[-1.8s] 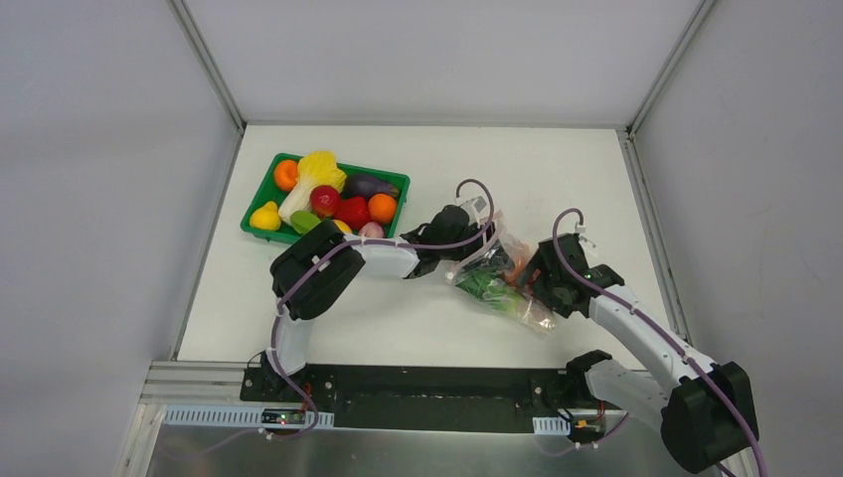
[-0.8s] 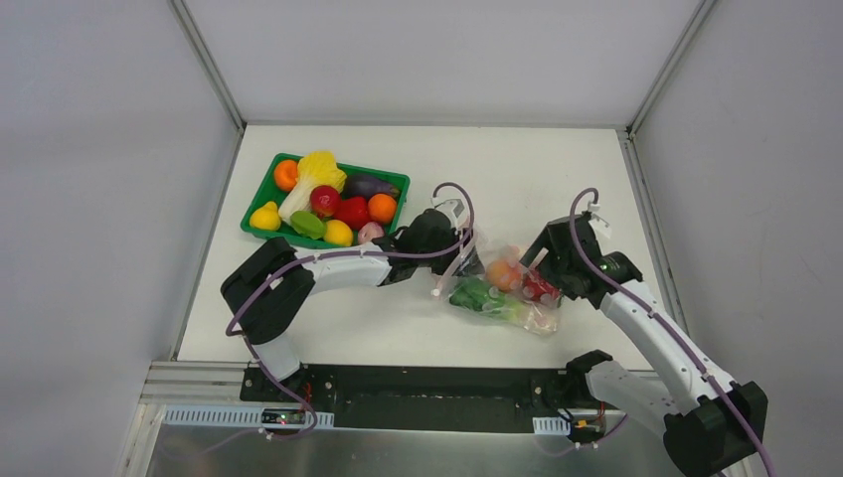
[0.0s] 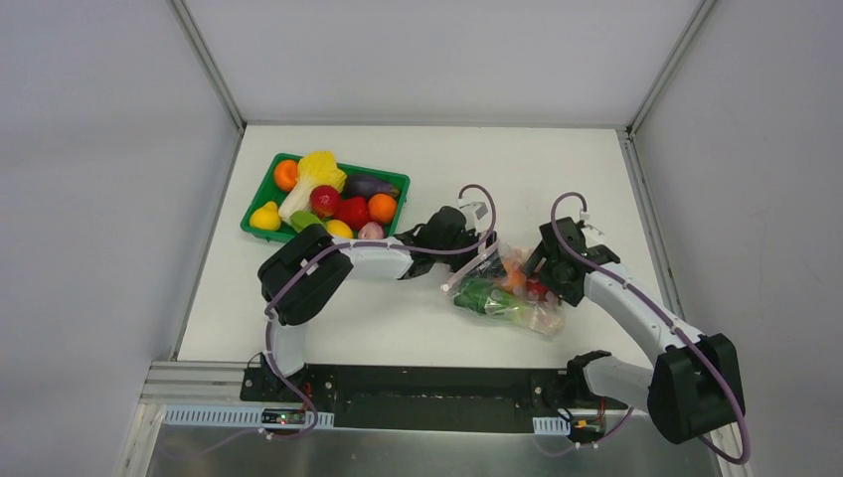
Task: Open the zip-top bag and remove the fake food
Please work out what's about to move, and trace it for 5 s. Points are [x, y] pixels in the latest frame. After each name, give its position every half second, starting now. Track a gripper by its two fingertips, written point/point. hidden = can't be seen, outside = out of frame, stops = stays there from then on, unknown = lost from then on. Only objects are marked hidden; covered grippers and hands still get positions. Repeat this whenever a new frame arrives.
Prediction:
clear zip-top bag: [507, 287] [507, 283] [503, 282] [498, 280] [495, 278] stops
toy peach: [512, 275] [503, 274] [491, 268] [460, 258] [403, 241] [367, 235] [353, 232] stops
red spotted toy mushroom: [541, 286] [534, 282] [534, 282] [535, 282] [534, 282] [533, 282] [533, 282] [532, 281] [528, 280] [525, 278] [521, 276]
white toy radish: [528, 258] [526, 256] [525, 256] [524, 256] [524, 256] [524, 256] [524, 256] [523, 255] [518, 254] [513, 253] [509, 253]
robot's left gripper: [484, 271]/[507, 274] [489, 269]/[514, 272] [487, 268]/[509, 269] [451, 256]/[476, 259] [392, 240]/[421, 243] [344, 235]/[374, 232] [341, 233]/[370, 229] [333, 235]/[370, 231] [353, 236]/[385, 238] [408, 255]/[429, 265] [440, 260]/[452, 268]
robot's right gripper: [530, 275]/[561, 294] [526, 272]/[555, 291] [524, 271]/[553, 290] [523, 271]/[552, 290] [523, 272]/[553, 291] [539, 238]/[573, 260] [555, 239]/[589, 262] [554, 239]/[588, 262] [552, 248]/[586, 272] [548, 259]/[578, 287] [542, 279]/[568, 310]

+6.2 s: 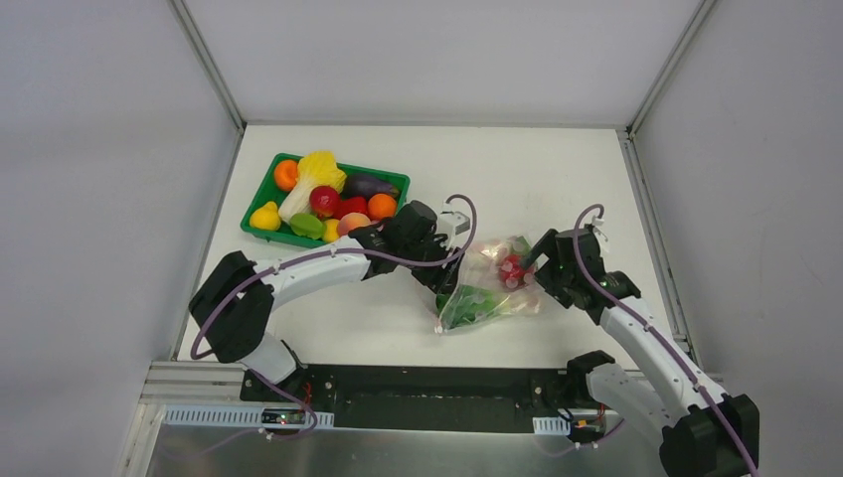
clear zip-top bag: [489, 282] [490, 284] [491, 286] [491, 285] [490, 283] [484, 257] [477, 231] [470, 230] [469, 230] [472, 231] [477, 232]
green toy bok choy: [481, 306] [481, 308] [481, 310] [479, 306] [478, 303] [472, 276] [465, 248] [465, 247] [466, 247] [469, 247] [474, 247]
robot's left gripper: [445, 278]/[459, 290] [443, 286]/[458, 299] [451, 300]/[468, 317] [460, 313]/[465, 317] [463, 298]/[463, 298] [469, 272]/[469, 272] [463, 256]/[463, 256] [466, 255]/[466, 255] [468, 253]/[468, 253] [474, 253]/[474, 253] [476, 242]/[477, 241]
robot's right gripper: [520, 262]/[547, 287] [520, 266]/[547, 291] [518, 267]/[545, 292] [518, 267]/[544, 292] [520, 266]/[547, 292] [526, 258]/[551, 284] [550, 257]/[574, 287] [502, 258]/[518, 282] [494, 251]/[502, 266] [499, 269]/[500, 271] [509, 277]/[510, 278]

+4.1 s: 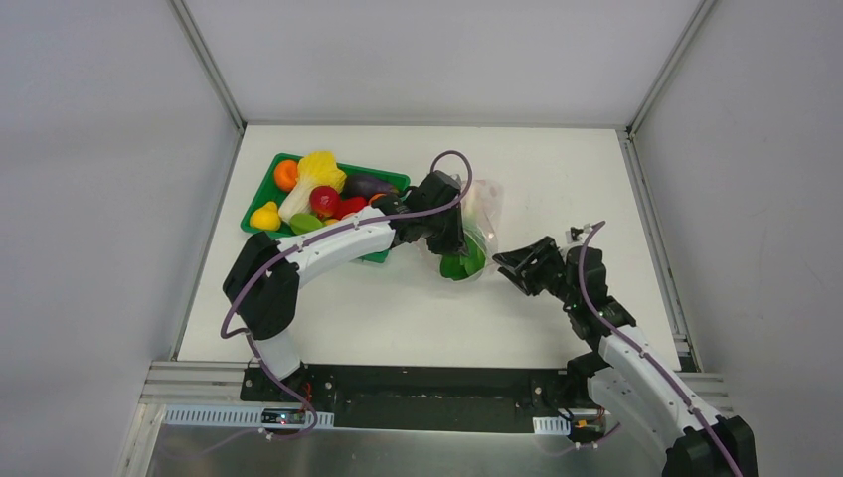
robot's left gripper: [468, 253]/[469, 253] [473, 251]/[473, 251] [478, 242]/[479, 242] [472, 251]/[479, 249] [439, 264]/[468, 265] [433, 257]/[470, 259] [439, 256]/[475, 271] [440, 255]/[476, 271] [446, 253]/[482, 266] [444, 257]/[478, 270] [457, 260]/[480, 268]
robot's right gripper: [495, 256]/[500, 266] [501, 271]/[502, 273] [510, 278]/[512, 280] [510, 277]/[512, 279] [508, 273]/[509, 274] [506, 272]/[507, 274] [505, 271]/[506, 273] [504, 272]/[505, 273] [503, 273]/[504, 274] stops

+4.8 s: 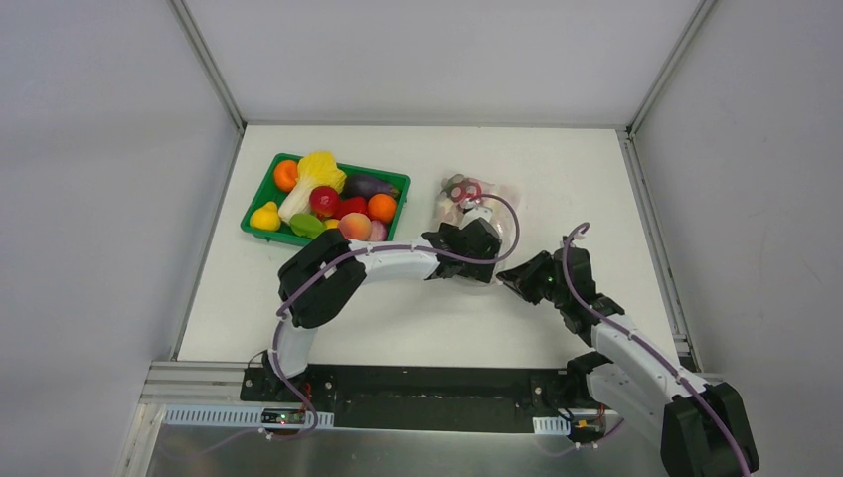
green toy bok choy: hidden [483, 242] [479, 242] [481, 243] [480, 245] [481, 245] [484, 246] [489, 248] [484, 245] [478, 255] [466, 279]
robot's left gripper: [451, 259]/[484, 271] [467, 264]/[467, 264] [467, 262]/[471, 263] [443, 258]/[467, 263] [446, 248]/[473, 251] [451, 252]/[478, 253] [459, 256]/[490, 256] [478, 258]/[481, 258] [474, 254]/[476, 254] [475, 260]/[477, 260] [459, 284]/[460, 285]
robot's right gripper: [498, 275]/[499, 276] [497, 278]/[498, 279] [498, 279]/[500, 280] [502, 282]/[503, 284] [501, 285]/[502, 287] [499, 286]/[501, 287] [496, 285]/[497, 286] [496, 285]/[497, 286] [505, 283]/[507, 284] [512, 284]/[514, 285] [518, 284]/[520, 285]

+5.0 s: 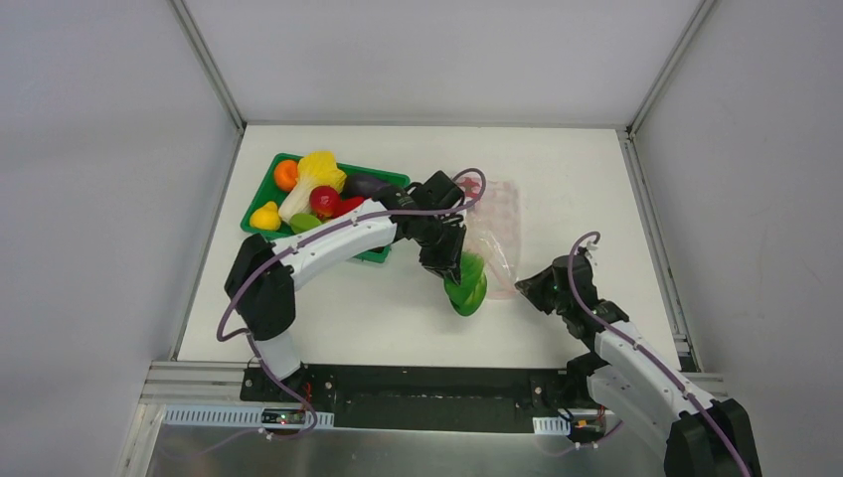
green toy bok choy: [468, 278] [432, 287] [344, 236] [290, 216] hidden hidden hidden hidden [279, 211] stops
robot's left gripper: [459, 283]/[461, 283] [423, 295]/[424, 296] [330, 245]/[332, 245] [284, 216]/[286, 216] [256, 206]/[258, 206] [259, 210]/[261, 211] [264, 208]/[267, 210] [263, 214]/[268, 215] [257, 213]/[279, 220] [262, 208]/[295, 212] [271, 201]/[313, 195]

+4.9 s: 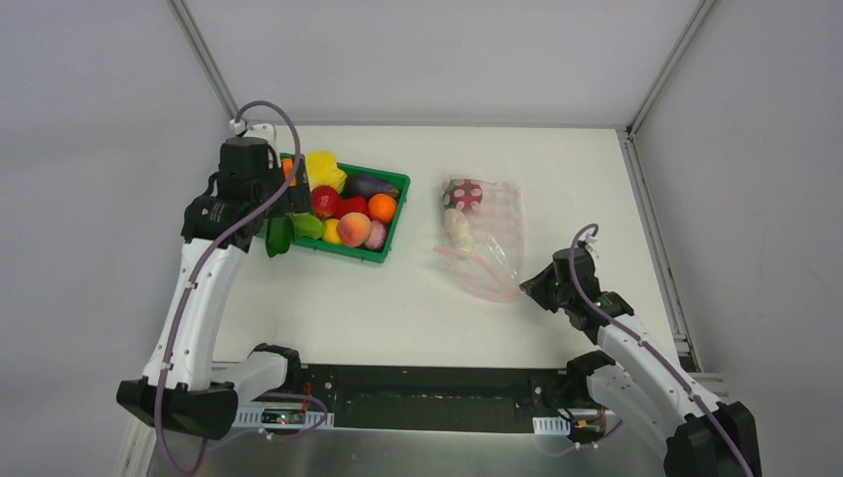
red spotted toy mushroom: [466, 194] [466, 194] [465, 194] [465, 194] [465, 194] [465, 194] [465, 195] [467, 196] [477, 198] [487, 200] [491, 201]
robot's left gripper: [260, 200]/[306, 196] [334, 242]/[368, 240] [384, 253]/[410, 254] [434, 264]/[450, 269] [457, 262]/[464, 264] [453, 261]/[460, 263] [452, 260]/[461, 264] [452, 249]/[471, 253] [447, 242]/[472, 246] [456, 241]/[469, 243] [455, 244]/[467, 246]
robot's right gripper: [523, 285]/[525, 287] [523, 281]/[525, 282] [517, 281]/[519, 282] [513, 281]/[514, 283] [509, 279]/[510, 281] [507, 279]/[508, 280] [505, 280]/[506, 282] [502, 281]/[504, 283] stops

